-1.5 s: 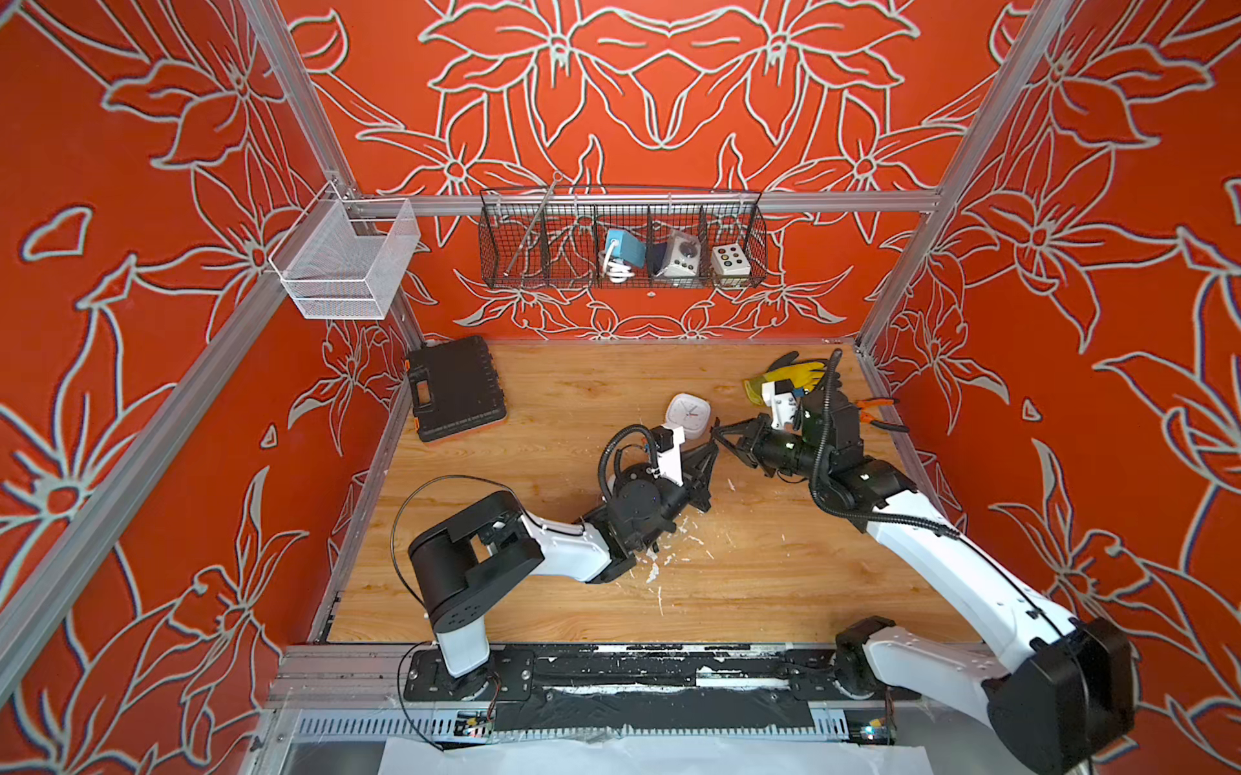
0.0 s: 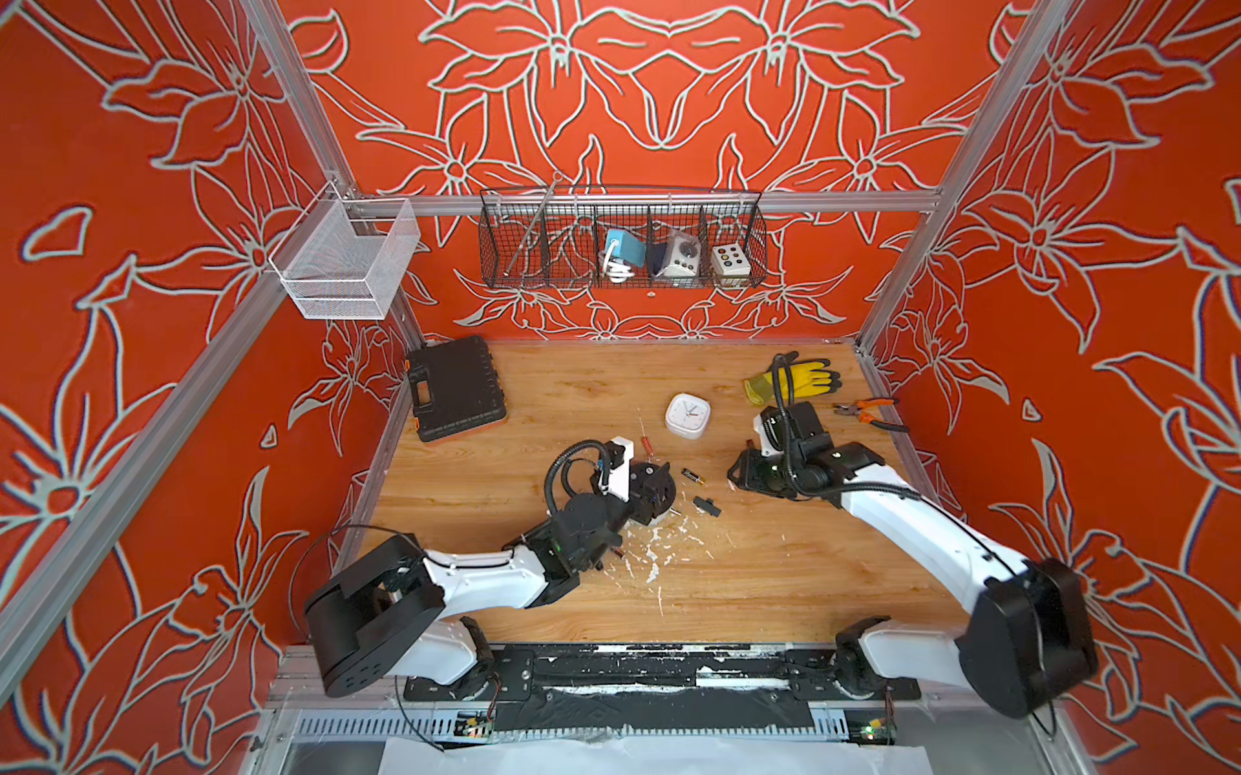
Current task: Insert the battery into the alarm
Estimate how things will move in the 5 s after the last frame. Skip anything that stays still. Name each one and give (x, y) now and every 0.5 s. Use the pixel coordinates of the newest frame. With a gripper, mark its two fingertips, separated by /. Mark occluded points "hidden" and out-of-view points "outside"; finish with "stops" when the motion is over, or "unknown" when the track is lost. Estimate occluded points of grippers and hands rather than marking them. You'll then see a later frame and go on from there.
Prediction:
black battery cover: (708, 506) (707, 506) (706, 507) (702, 508) (696, 510) (696, 510) (696, 511) (696, 511) (702, 501) (701, 486) (687, 481)
left gripper: (655, 482)/(661, 490) (646, 488)/(649, 507) (638, 493)/(637, 523) (633, 496)/(629, 533) (633, 495)/(627, 532) (632, 494)/(626, 531) (632, 493)/(626, 530) (632, 492)/(626, 529) (615, 484)/(620, 515) (608, 489)/(614, 513) (609, 492)/(613, 513)
right gripper: (731, 471)/(735, 482) (720, 481)/(725, 493) (709, 492)/(716, 503) (700, 500)/(707, 510) (698, 504)/(703, 512) (698, 504)/(702, 512) (698, 504)/(702, 512) (698, 504)/(702, 512) (704, 493)/(708, 501) (703, 478)/(707, 486) (690, 473)/(693, 480)

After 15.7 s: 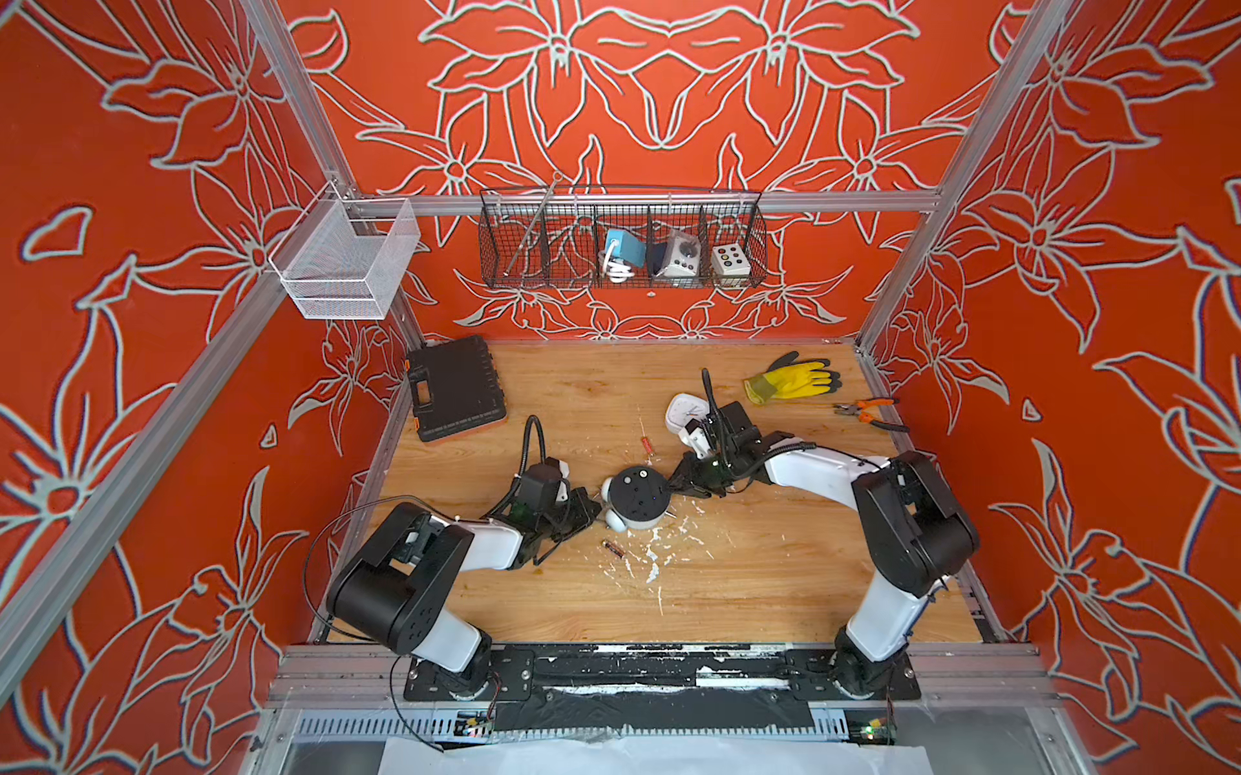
white twin-bell alarm clock: (636, 498) (632, 493) (629, 489) (628, 485) (622, 482) (614, 477) (617, 471) (621, 465) (629, 462) (629, 469) (640, 477)
left gripper: (599, 504)/(599, 510) (599, 489)/(599, 497) (607, 478)/(607, 486) (621, 467)/(619, 479) (632, 459)/(630, 479) (631, 458)/(627, 477) (637, 453)/(632, 472) (644, 446)/(638, 465) (648, 443)/(641, 462) (637, 449)/(633, 469) (644, 458)/(638, 477)
right gripper: (665, 482)/(671, 490) (661, 484)/(667, 493) (656, 486)/(662, 495) (649, 485)/(656, 492) (639, 480)/(647, 488) (631, 479)/(639, 487) (632, 474)/(640, 482) (635, 469)/(643, 479) (644, 467)/(652, 477) (649, 459)/(657, 468) (665, 452)/(671, 462)

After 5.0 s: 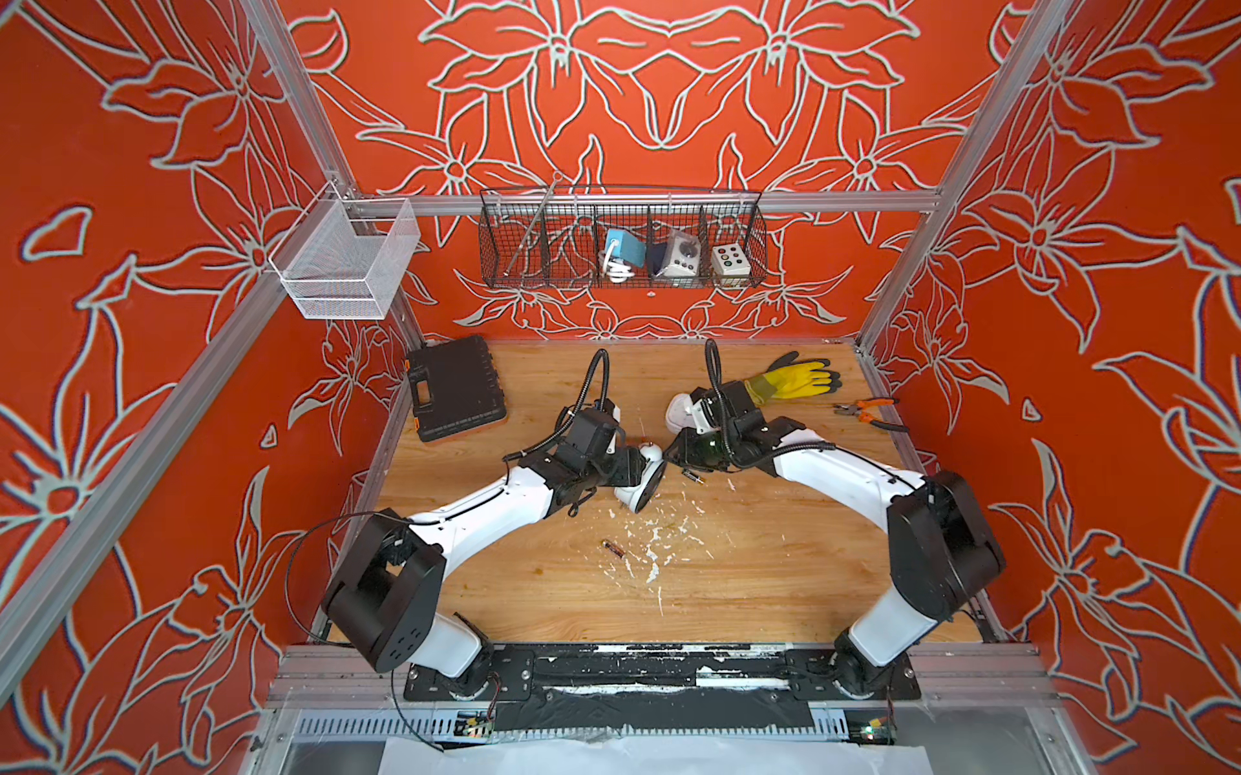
white twin-bell alarm clock: (640, 477) (645, 482) (646, 484) (646, 485) (645, 486) (639, 485) (611, 489) (567, 494) (557, 496) stops
left gripper: (644, 457)/(638, 477) (647, 464)/(638, 484) (650, 469)/(638, 490) (637, 471)/(625, 501) (614, 472)/(602, 513) (601, 469)/(590, 511) (569, 453)/(566, 494) (563, 453)/(561, 492) (563, 455)/(562, 493) (564, 457)/(564, 494) (555, 452)/(561, 489)
right gripper: (665, 451)/(671, 461) (669, 458)/(676, 468) (673, 461)/(681, 471) (665, 455)/(675, 470) (639, 457)/(648, 474) (635, 460)/(644, 476) (613, 461)/(623, 474) (573, 461)/(581, 469) (573, 458)/(580, 465) (576, 454)/(583, 461) (643, 435)/(652, 454)

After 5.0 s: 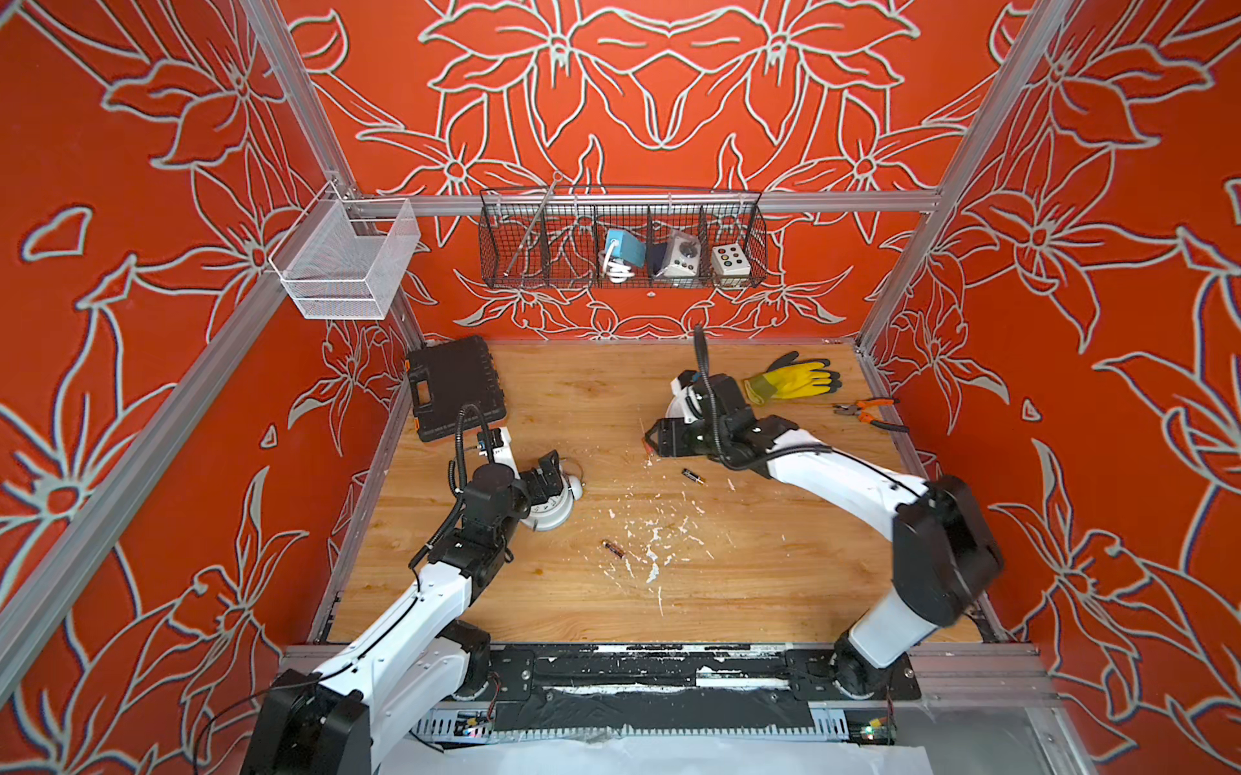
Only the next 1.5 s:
left gripper: (555, 451)/(560, 488) (534, 454)/(541, 495) stops
right gripper: (648, 434)/(657, 453) (735, 446)/(743, 475) (785, 458)/(793, 490) (793, 459)/(800, 492)

